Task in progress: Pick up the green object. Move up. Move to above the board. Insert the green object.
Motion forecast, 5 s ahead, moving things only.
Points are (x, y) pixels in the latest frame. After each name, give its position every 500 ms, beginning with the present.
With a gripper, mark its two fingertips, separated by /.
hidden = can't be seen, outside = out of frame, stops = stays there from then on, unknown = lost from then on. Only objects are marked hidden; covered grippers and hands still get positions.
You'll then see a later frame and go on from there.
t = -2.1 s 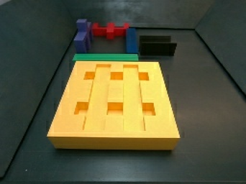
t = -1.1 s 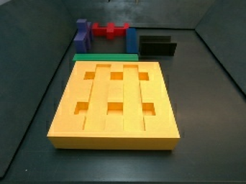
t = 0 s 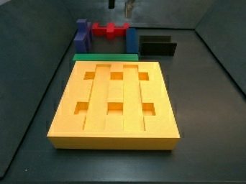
green rectangular bar: (106, 62) (106, 62) (106, 62) (106, 62) (106, 62) (106, 62) (106, 62) (106, 61) (106, 60) (105, 60) (106, 56)
robot gripper: (111, 9)/(128, 18) (108, 15)/(116, 27) (105, 24)/(107, 37) (105, 33)/(105, 47) (105, 40)/(105, 55) (105, 45)/(105, 60) (105, 49)/(105, 65) (104, 54)/(104, 67) (104, 58)/(104, 67) (103, 60)/(103, 67) (105, 56)/(105, 63)

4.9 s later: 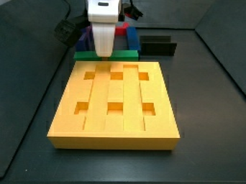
green rectangular bar: (106, 59) (105, 46) (104, 25) hidden hidden hidden hidden hidden hidden (124, 20) (121, 47)
robot gripper: (105, 58)/(105, 66) (104, 45)/(104, 50) (103, 24)/(103, 29) outside outside outside outside outside outside (111, 21)/(138, 22) (110, 47)/(134, 48)

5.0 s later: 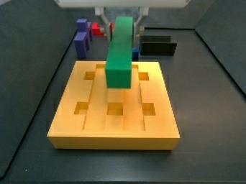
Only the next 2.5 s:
green rectangular bar: (121, 47) (103, 75) (100, 89) (99, 90) (98, 90) (96, 91)
robot gripper: (110, 47)/(134, 48) (93, 75)/(115, 75) (90, 88)/(111, 89) (89, 89)/(110, 89) (88, 89)/(109, 90) (87, 89)/(108, 90)

